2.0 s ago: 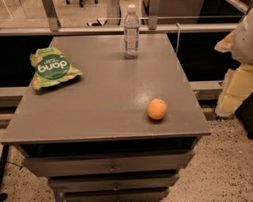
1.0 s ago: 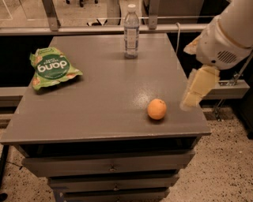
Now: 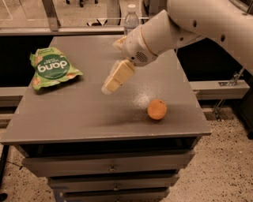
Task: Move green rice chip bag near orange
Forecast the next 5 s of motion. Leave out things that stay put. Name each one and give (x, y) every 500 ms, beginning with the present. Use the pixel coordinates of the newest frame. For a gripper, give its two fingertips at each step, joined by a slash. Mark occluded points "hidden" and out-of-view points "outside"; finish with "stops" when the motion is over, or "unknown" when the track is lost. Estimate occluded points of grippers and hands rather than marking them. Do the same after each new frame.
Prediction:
robot gripper with yellow fingers: (105, 91)/(115, 45) (96, 88)/(108, 43) (88, 84)/(101, 41) (73, 78)/(89, 39) (60, 73)/(78, 38) (53, 73)/(73, 43) (49, 74)/(68, 48) (49, 71)/(61, 53) (51, 68)/(57, 57) (53, 63)/(56, 57) (59, 59)/(60, 56)

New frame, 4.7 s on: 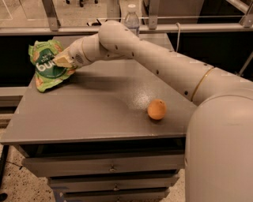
green rice chip bag: (51, 65) (58, 64) (70, 62) (86, 65) (100, 68) (114, 72) (122, 77) (124, 81) (121, 83) (121, 84) (123, 84)
robot gripper with yellow fingers: (54, 61)/(56, 58) (61, 58)/(62, 55) (72, 54)/(74, 52) (89, 56)/(90, 53) (103, 58)/(104, 55) (116, 62)/(117, 58) (125, 67)/(125, 63) (127, 72)/(127, 68) (125, 76)/(125, 71) (125, 77)/(125, 73) (127, 77)/(127, 73)

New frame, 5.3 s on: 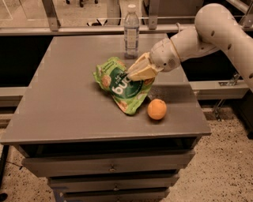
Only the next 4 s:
robot gripper with yellow fingers: (128, 77)/(128, 72) (129, 77)/(128, 72) (129, 77)/(129, 72) (132, 79)/(131, 70) (137, 85)/(134, 64) (143, 90)/(137, 57) (149, 92)/(147, 52) (165, 83)/(174, 42) (179, 76)/(198, 35)

